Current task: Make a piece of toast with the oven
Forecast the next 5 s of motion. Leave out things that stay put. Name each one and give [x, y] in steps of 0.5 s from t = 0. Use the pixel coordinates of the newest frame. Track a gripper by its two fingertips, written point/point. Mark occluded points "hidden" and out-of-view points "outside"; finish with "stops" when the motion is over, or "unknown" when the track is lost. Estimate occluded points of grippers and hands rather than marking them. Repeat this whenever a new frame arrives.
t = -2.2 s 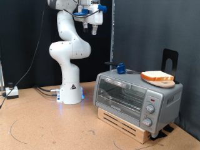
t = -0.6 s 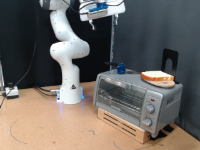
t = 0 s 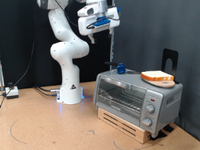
gripper: [95, 43]/[109, 39] [96, 49]/[107, 42] [94, 59]/[105, 52] [94, 64]/[106, 57] [97, 69]/[108, 61] [96, 76]/[107, 68] [96, 85]/[107, 77] [95, 87]/[107, 79] [98, 86]/[109, 78] [106, 83]/[116, 74] [97, 87]/[108, 79]

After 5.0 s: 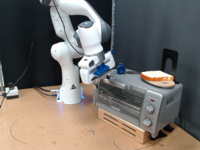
glass oven door with handle: [119, 98] [117, 99] [115, 101] [114, 102] [111, 106] [109, 109] [107, 112] [106, 117] [105, 122] [104, 125] [104, 125]
gripper: [97, 87]/[108, 79] [87, 91]/[99, 84] [84, 96]/[97, 88] [82, 98]/[95, 90] [72, 101]/[87, 94] [67, 106]/[82, 101] [66, 113]/[82, 106] [63, 118]/[79, 112] [59, 127]/[75, 122] [55, 130]/[71, 126] [57, 121]/[73, 114]

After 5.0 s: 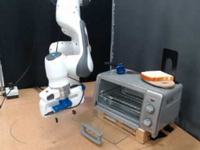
gripper: [57, 121]/[73, 114] [66, 114]/[80, 103] [73, 98]/[84, 85] [75, 89]/[86, 76] [94, 70]/[97, 56] [97, 63]/[97, 52] [99, 50]/[97, 44] [96, 43]/[96, 39] [94, 42]/[92, 38] [96, 38]/[94, 33] [100, 37]/[98, 35]

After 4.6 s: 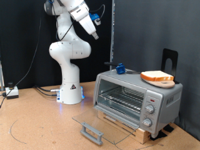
gripper: [97, 38]/[94, 33] [101, 38]/[98, 36] [106, 38]/[102, 35] [108, 39]/[105, 37] [111, 50]/[110, 48] [117, 57]/[115, 53] [119, 60]/[116, 57] [120, 64]/[118, 60] [120, 67]/[118, 64] [119, 71]/[118, 66] [122, 71]/[120, 66]

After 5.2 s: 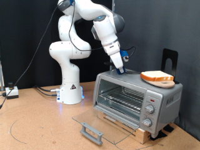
black-handled fork with blue grip block: [122, 68] [123, 68] [126, 64] [125, 57] [116, 56] [104, 52] [99, 54] [101, 59] [109, 62] [114, 66] [120, 69]
gripper: [122, 72]/[120, 66] [122, 71]/[121, 68] [125, 66]/[123, 64] [124, 59]/[122, 57] [114, 58]/[115, 57] [103, 54]/[104, 53] [98, 55]/[98, 54] [97, 62]/[97, 60] [108, 65]/[107, 62] [113, 72]/[112, 69] [118, 75]/[117, 72]

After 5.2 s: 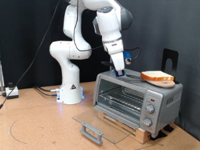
black-handled fork with blue grip block: [122, 71] [122, 70] [122, 68] [127, 68] [132, 70] [136, 71] [137, 70] [133, 67] [125, 65] [109, 62] [98, 62]
slice of bread: [157, 76] [157, 76] [157, 75] [157, 75] [157, 75] [158, 74] [158, 70] [154, 67] [147, 64] [132, 61] [121, 61]
gripper: [120, 74]/[119, 71] [120, 73]/[119, 70] [120, 70]/[119, 67] [125, 71]/[123, 68] [131, 72]/[129, 70] [135, 74]/[133, 72] [136, 72]/[135, 70] [130, 68]/[130, 66] [125, 67]/[125, 64] [108, 65]/[108, 62] [89, 64]/[90, 61]

